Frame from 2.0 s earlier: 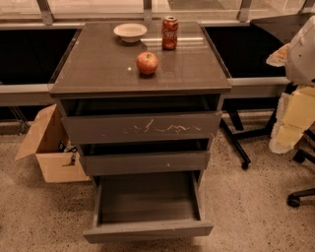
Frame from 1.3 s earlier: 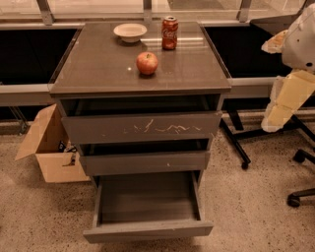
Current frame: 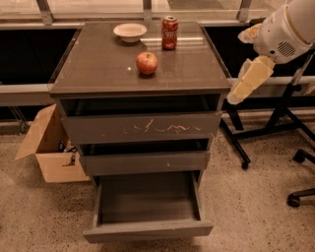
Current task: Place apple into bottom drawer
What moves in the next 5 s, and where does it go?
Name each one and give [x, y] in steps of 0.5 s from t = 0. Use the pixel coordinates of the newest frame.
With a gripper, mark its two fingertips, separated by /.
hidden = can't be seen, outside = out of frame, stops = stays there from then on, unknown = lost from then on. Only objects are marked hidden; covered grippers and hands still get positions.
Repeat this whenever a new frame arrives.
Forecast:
robot gripper: [231, 100]/[239, 37] [206, 94]/[221, 37] [186, 88]/[206, 38] [171, 84]/[194, 39] [169, 84]/[192, 40] [159, 81]/[181, 41] [150, 79]/[173, 42] [144, 79]/[168, 46] [139, 77]/[162, 49] [137, 74]/[155, 51] [137, 70]/[146, 54]

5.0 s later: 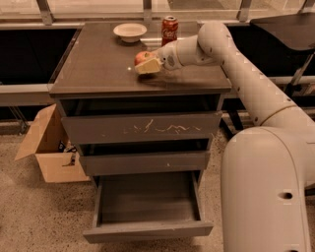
red apple: [145, 62] [141, 54] [137, 52] [128, 60] [113, 76] [104, 100] [102, 119] [101, 133] [108, 152] [113, 167] [116, 175]
robot gripper: [137, 70]/[146, 54] [134, 65]/[144, 44] [130, 64]/[140, 41] [122, 73]/[130, 49] [109, 91]/[113, 64] [102, 114]/[104, 88] [99, 132]/[102, 106] [98, 146]/[101, 121] [104, 165]/[108, 140] [108, 180]/[114, 156] [110, 187]/[116, 164]

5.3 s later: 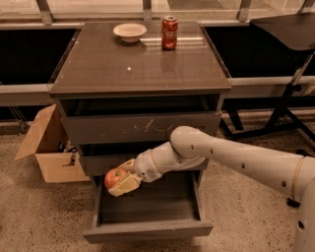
red apple: [117, 180] [133, 192] [141, 199] [145, 202] [153, 203] [152, 201] [152, 200] [152, 201] [152, 201] [153, 209] [154, 217]
robot gripper: [112, 192]/[118, 169] [128, 204]/[134, 181] [136, 210]/[142, 189] [141, 213]/[146, 192] [148, 214]/[153, 193] [149, 211]/[152, 191] [149, 210]/[151, 191] [150, 210]/[152, 192] [150, 211]/[152, 193] [153, 217]/[155, 190] [156, 222]/[158, 188]

